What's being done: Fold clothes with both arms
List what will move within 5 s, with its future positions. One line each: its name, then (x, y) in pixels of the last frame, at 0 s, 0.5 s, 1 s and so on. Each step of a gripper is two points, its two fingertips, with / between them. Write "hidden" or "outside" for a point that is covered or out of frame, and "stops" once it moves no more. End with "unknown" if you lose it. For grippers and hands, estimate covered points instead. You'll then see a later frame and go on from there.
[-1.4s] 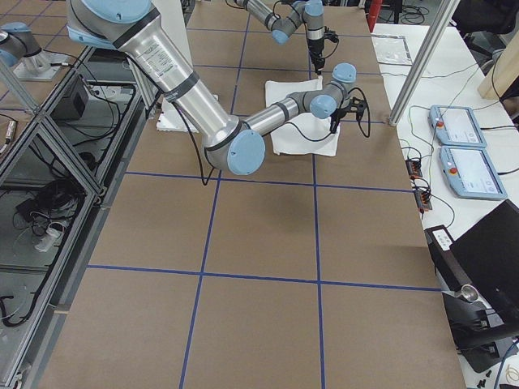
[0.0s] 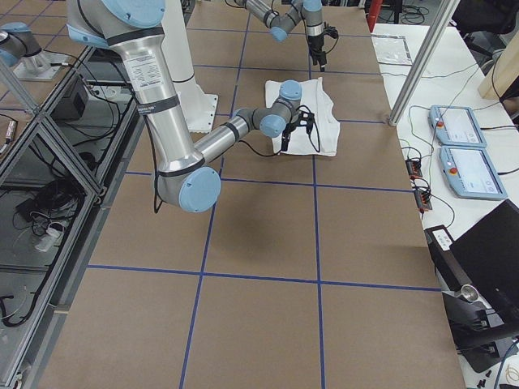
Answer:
white shirt: (302, 118) (302, 118) (302, 118) (302, 118) (292, 130) (283, 143) (258, 151) (234, 157) stops
robot's left gripper: (315, 66)/(322, 72) (315, 65)/(321, 71) (315, 65)/(321, 71) (315, 65)/(322, 70) (315, 64)/(322, 70) (315, 64)/(322, 69) (315, 63)/(322, 68) (315, 61)/(321, 66) (313, 63)/(318, 68) (295, 76)/(300, 81) (269, 93)/(274, 99)
robot's right gripper: (288, 133)/(286, 150) (280, 140)/(278, 156) (278, 143)/(276, 154) (278, 148)/(277, 149) (272, 157)/(271, 158) (245, 165)/(245, 166) (203, 164)/(203, 165) (178, 157)/(178, 158) (205, 133)/(203, 147) (250, 111)/(247, 130) (271, 108)/(266, 129)

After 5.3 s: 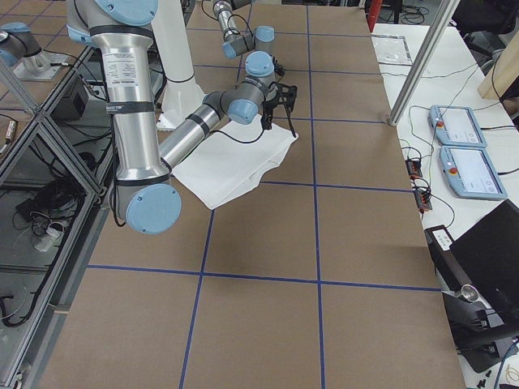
white shirt: (234, 157) (234, 157) (234, 157) (234, 157) (238, 153) (246, 144) (259, 136) (276, 127) (292, 121) (303, 121) (306, 122)
robot's left gripper: (258, 99)/(263, 105) (248, 104)/(253, 111) (248, 109)/(253, 116) (247, 111)/(250, 117) (247, 114)/(248, 115) (262, 107)/(263, 107) (285, 94)/(286, 94) (306, 84)/(307, 84) (326, 92)/(327, 93) (340, 94)/(341, 94) (346, 95)/(347, 95)

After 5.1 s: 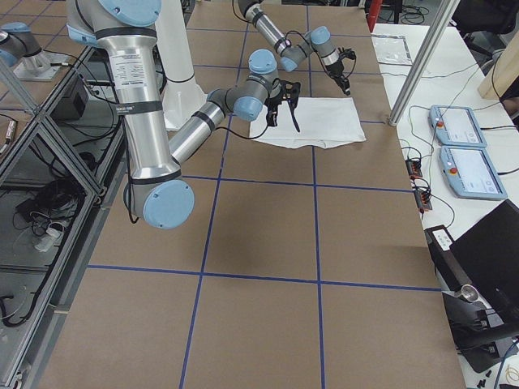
robot's left gripper: (347, 95)/(347, 95) (347, 84)/(353, 89) (330, 62)/(333, 66) (304, 40)/(304, 44) (296, 35)/(295, 39) stops
robot's right gripper: (279, 105)/(275, 125) (286, 109)/(282, 128) (304, 119)/(301, 136) (322, 126)/(322, 141) (338, 127)/(340, 139) (345, 133)/(350, 143) (351, 130)/(356, 140) (351, 134)/(356, 143) (351, 136)/(356, 145) (352, 137)/(358, 146) (354, 141)/(361, 149)

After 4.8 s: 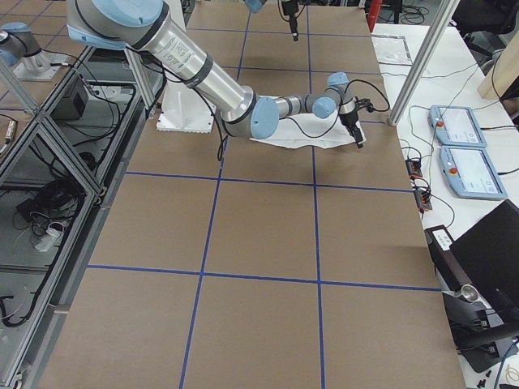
robot's right gripper: (353, 139)/(360, 147) (353, 144)/(361, 152) (351, 144)/(359, 153) (350, 138)/(359, 147) (344, 135)/(352, 145) (337, 134)/(345, 144) (332, 136)/(340, 146) (326, 138)/(333, 148) (322, 140)/(328, 150) (320, 143)/(327, 153) (319, 145)/(325, 156)

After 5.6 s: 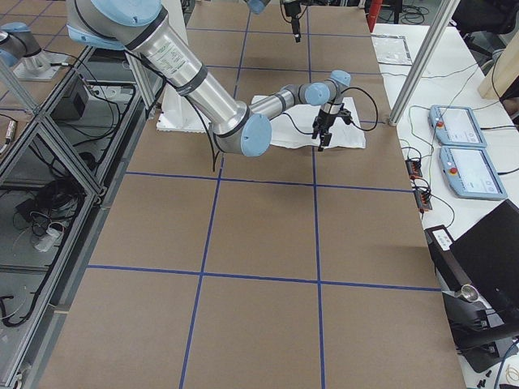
robot's left gripper: (299, 39)/(298, 43) (299, 39)/(298, 43) (299, 39)/(298, 43) (299, 39)/(298, 43) (299, 39)/(298, 43) (299, 39)/(298, 43) (298, 39)/(298, 43) (286, 49)/(288, 52) (261, 82)/(266, 86) (257, 95)/(263, 101) (252, 98)/(257, 104)
robot's right gripper: (314, 140)/(320, 151) (308, 139)/(313, 150) (300, 137)/(305, 149) (295, 138)/(299, 149) (288, 143)/(292, 155) (282, 144)/(286, 156) (279, 132)/(283, 145) (277, 117)/(279, 131) (274, 109)/(274, 124) (273, 106)/(272, 121) (273, 105)/(272, 120)

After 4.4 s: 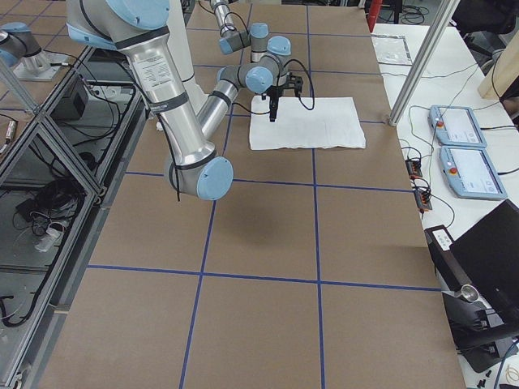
robot's right gripper: (273, 106)/(272, 121) (273, 105)/(272, 120) (273, 104)/(272, 120) (273, 105)/(271, 120) (272, 105)/(271, 120) (272, 106)/(270, 121) (272, 106)/(270, 121) (272, 107)/(270, 122) (271, 108)/(269, 123) (267, 110)/(262, 123) (268, 119)/(260, 131)

